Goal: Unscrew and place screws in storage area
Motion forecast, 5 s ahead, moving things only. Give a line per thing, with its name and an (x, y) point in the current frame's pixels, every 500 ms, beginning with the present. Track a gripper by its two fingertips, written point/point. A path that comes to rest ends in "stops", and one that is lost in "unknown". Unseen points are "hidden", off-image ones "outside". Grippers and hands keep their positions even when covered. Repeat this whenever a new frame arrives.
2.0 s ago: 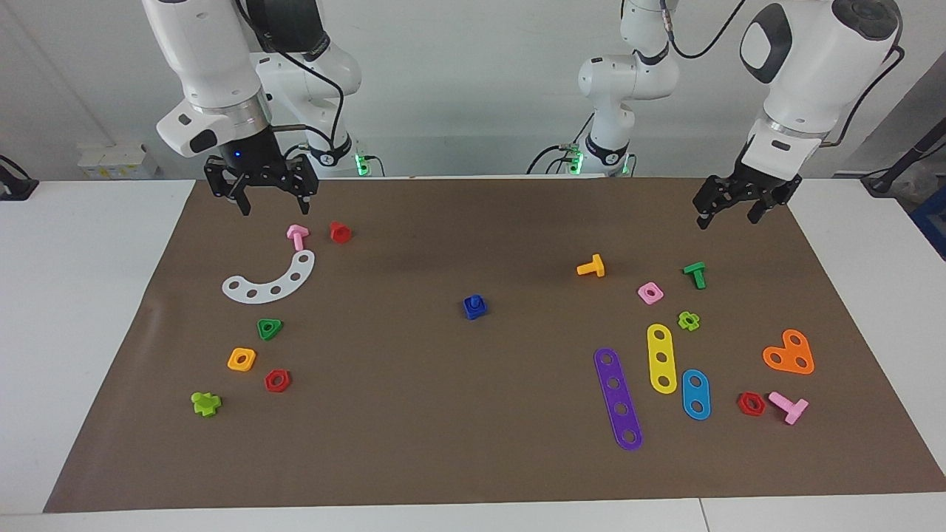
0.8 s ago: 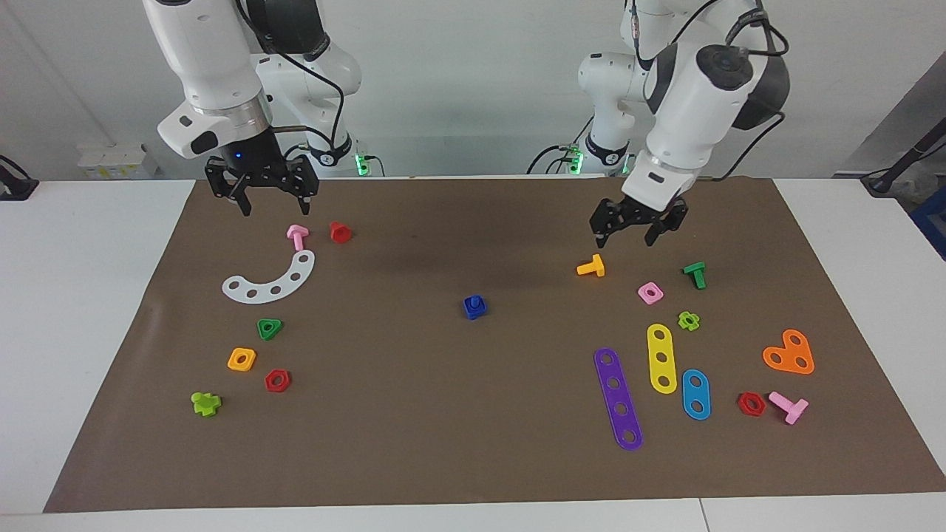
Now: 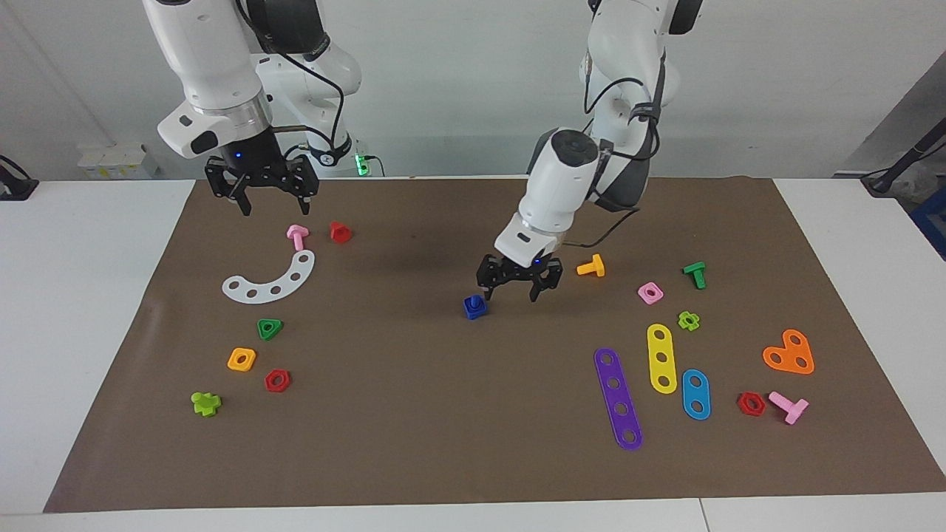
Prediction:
blue square nut: (475, 304) (475, 304) (475, 304) (475, 304) (475, 304) (473, 301) (489, 303) (561, 320) (612, 331) stops
robot's left gripper: (467, 303)/(508, 305) (455, 307)/(492, 310) (457, 304)/(490, 307) (457, 303)/(484, 306) (463, 304)/(483, 306) (462, 303)/(482, 305) (463, 295)/(483, 296) (552, 321)/(573, 317) (609, 332)/(629, 331) (603, 325)/(640, 323) (674, 311)/(716, 308)
robot's right gripper: (249, 211)/(304, 211) (249, 211)/(303, 211) (249, 211)/(303, 211) (249, 211)/(303, 211) (248, 211)/(302, 211) (248, 211)/(302, 211) (249, 211)/(303, 210) (281, 216)/(332, 214) (391, 247)/(436, 245) (435, 280)/(476, 279) (457, 297)/(492, 296)

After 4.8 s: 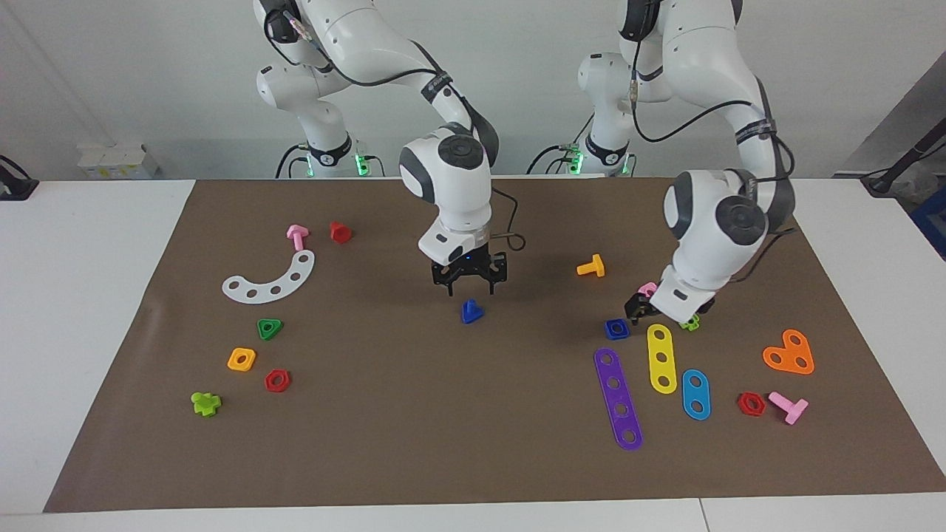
blue triangle-head screw: (471, 312) (471, 312) (471, 312) (472, 312) (473, 312) (429, 319) (375, 327) (346, 328) (324, 327) (313, 325) (313, 325)
robot's left gripper: (634, 322)/(675, 319) (710, 281)/(752, 278) (727, 242)/(773, 240) (726, 229)/(773, 227) (723, 218)/(771, 215) stops
robot's right gripper: (450, 293)/(487, 292) (453, 304)/(486, 303) (456, 307)/(480, 306) (461, 309)/(478, 308) (468, 311)/(476, 311) (436, 318)/(445, 318) (336, 326)/(345, 328) (308, 323)/(316, 325) (304, 322)/(312, 324) (284, 311)/(324, 320) (259, 262)/(307, 269)

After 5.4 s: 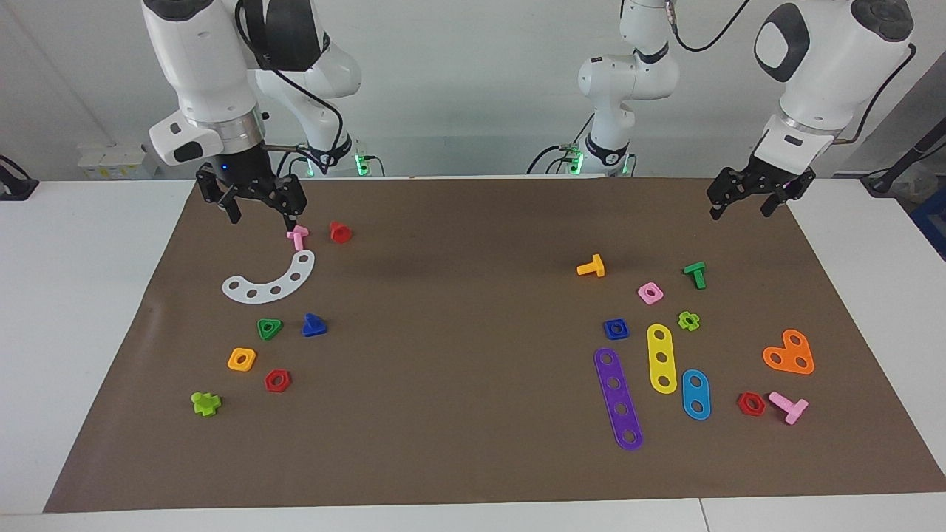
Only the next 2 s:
robot's right gripper: (238, 220)/(290, 228) (238, 201)/(291, 206) stops

